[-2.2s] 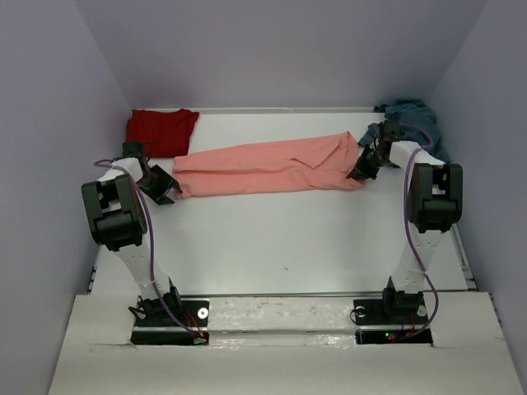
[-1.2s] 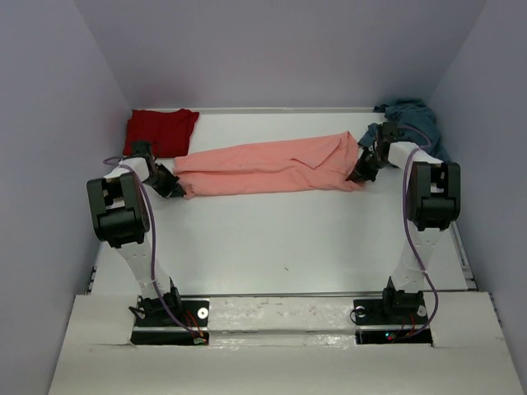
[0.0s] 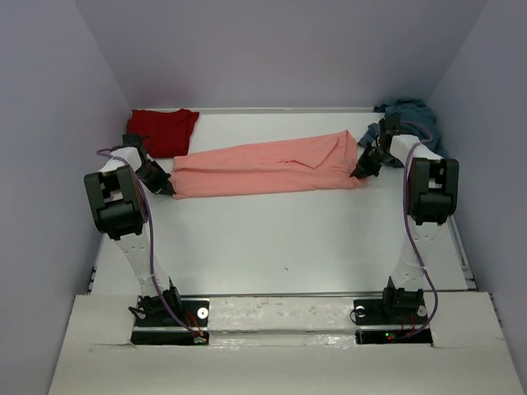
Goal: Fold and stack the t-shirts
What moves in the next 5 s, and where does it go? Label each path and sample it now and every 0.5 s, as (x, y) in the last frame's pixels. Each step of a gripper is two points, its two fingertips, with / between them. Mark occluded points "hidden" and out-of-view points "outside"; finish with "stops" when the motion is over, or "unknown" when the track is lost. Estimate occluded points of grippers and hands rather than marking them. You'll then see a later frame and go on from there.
pink t-shirt: (275, 166) (278, 173) (283, 193) (286, 208) stops
robot's left gripper: (175, 194)/(175, 194) (178, 201)/(178, 201) (180, 220)/(180, 220) (180, 233)/(180, 233) (173, 241)/(182, 233) (163, 208)/(173, 199) (207, 196)/(217, 189) (222, 202)/(233, 195) (224, 215)/(235, 208) (229, 222)/(240, 216) (229, 225)/(240, 219)
robot's right gripper: (354, 177)/(354, 177) (356, 186)/(356, 186) (363, 209)/(363, 209) (369, 228)/(369, 228) (369, 226)/(385, 233) (366, 202)/(380, 210) (345, 201)/(356, 210) (329, 212)/(339, 222) (324, 210)/(333, 219) (323, 209)/(328, 214) (322, 213)/(322, 213)

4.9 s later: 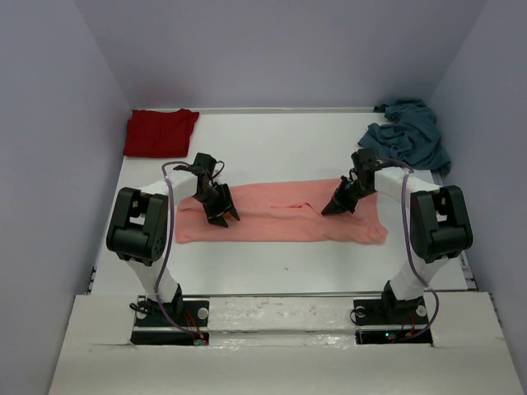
pink t-shirt: (287, 212) (287, 211) (286, 210) (285, 208) (285, 207) (285, 207) (284, 206) (284, 206) (281, 205) (273, 203) (270, 207)
robot's left gripper: (229, 225)/(240, 219) (229, 226)/(240, 221) (228, 227)/(239, 222) (229, 228)/(240, 222) (229, 227)/(240, 222) (231, 218)/(242, 213) (232, 197)/(244, 194) (227, 210)/(238, 208) (221, 209)/(233, 207) (220, 220)/(232, 218) (231, 236)/(243, 236)
robot's right gripper: (322, 213)/(322, 213) (319, 192)/(319, 192) (314, 180)/(314, 180) (312, 175)/(312, 175) (310, 170)/(313, 172) (322, 160)/(322, 160) (338, 199)/(338, 199) (341, 207)/(341, 207) (340, 201)/(340, 201) (331, 177)/(331, 177) (318, 165)/(318, 165)

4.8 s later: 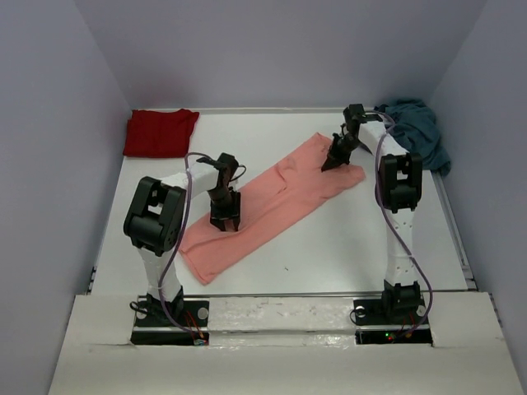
robot's left gripper: (225, 232)/(238, 230) (244, 242)/(257, 242) (269, 245)/(282, 245) (273, 246)/(286, 246) (278, 215)/(292, 215) (258, 172)/(273, 170) (220, 174)/(238, 167) (232, 177)/(248, 170) (235, 172)/(250, 165) (241, 167)/(255, 160) (253, 167)/(260, 164)
robot's right gripper: (325, 170)/(325, 170) (305, 158)/(305, 158) (280, 155)/(280, 155) (286, 143)/(286, 143) (296, 119)/(296, 119) (313, 106)/(326, 115) (311, 156)/(323, 167) (312, 168)/(324, 178) (302, 169)/(313, 179) (300, 167)/(311, 176) (301, 170)/(306, 174)

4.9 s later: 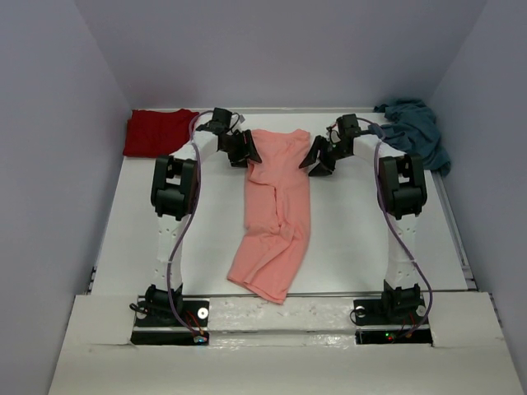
pink t-shirt: (274, 214) (275, 213) (277, 208) (277, 201) (273, 197) stops
robot's left gripper: (252, 167)/(262, 162) (256, 167)/(256, 167) (258, 158)/(258, 158) (252, 149)/(252, 149) (238, 142)/(252, 131) (224, 166)/(241, 155) (234, 226)/(255, 216) (242, 247)/(264, 237) (246, 251)/(268, 241) stops
robot's right gripper: (300, 168)/(308, 175) (301, 174)/(301, 174) (299, 165)/(299, 165) (298, 156)/(298, 156) (297, 149)/(305, 156) (306, 174)/(316, 180) (309, 237)/(320, 242) (311, 259)/(322, 264) (300, 268)/(311, 272) (292, 273)/(303, 275) (292, 271)/(299, 272)

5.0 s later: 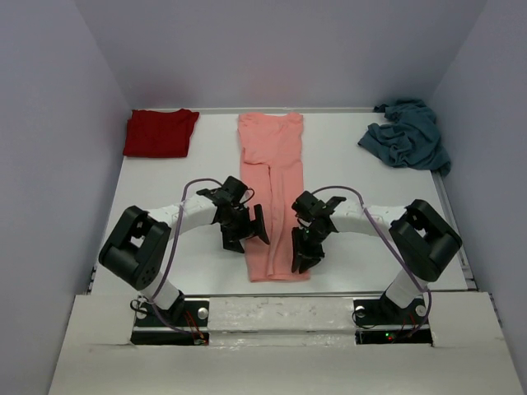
robot's left gripper: (245, 251)/(268, 243) (243, 252)/(267, 245) (243, 252)/(267, 245) (239, 254)/(263, 248) (232, 267)/(255, 260) (235, 278)/(257, 266) (247, 281)/(267, 268) (257, 283)/(276, 269) (258, 284)/(264, 279) (259, 283)/(259, 283) (259, 280)/(259, 280)
robot's right gripper: (292, 271)/(299, 272) (301, 275)/(301, 275) (306, 275)/(306, 275) (305, 273)/(305, 273) (303, 271)/(303, 271) (306, 253)/(323, 259) (304, 269)/(318, 278) (302, 268)/(313, 277) (307, 273)/(312, 276) (309, 273)/(309, 273) (312, 272)/(312, 272)

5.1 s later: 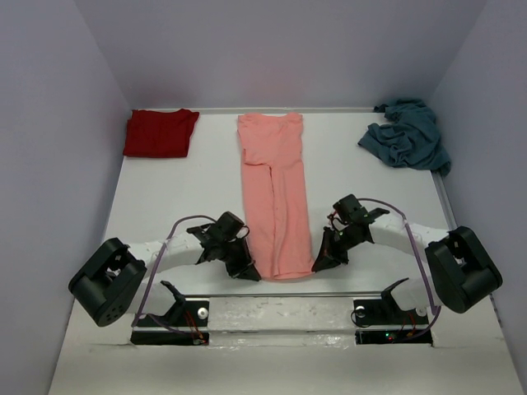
pink t-shirt: (275, 197) (274, 190) (274, 183) (274, 179) (273, 175) (273, 171) (273, 169) (272, 168) (272, 166) stops
robot's left gripper: (260, 278)/(260, 278) (263, 262)/(263, 262) (255, 247)/(255, 247) (252, 232)/(252, 232) (251, 217)/(251, 217) (251, 201)/(251, 201) (249, 193)/(249, 193) (247, 189)/(247, 189) (247, 181)/(247, 181) stops
robot's right gripper: (313, 270)/(313, 270) (309, 256)/(309, 256) (308, 241)/(308, 241) (305, 220)/(305, 220) (303, 207)/(303, 207) (305, 193)/(305, 193) (304, 186)/(304, 186) (300, 178)/(300, 178) (301, 172)/(301, 172) (302, 170)/(302, 170) (300, 176)/(300, 176)

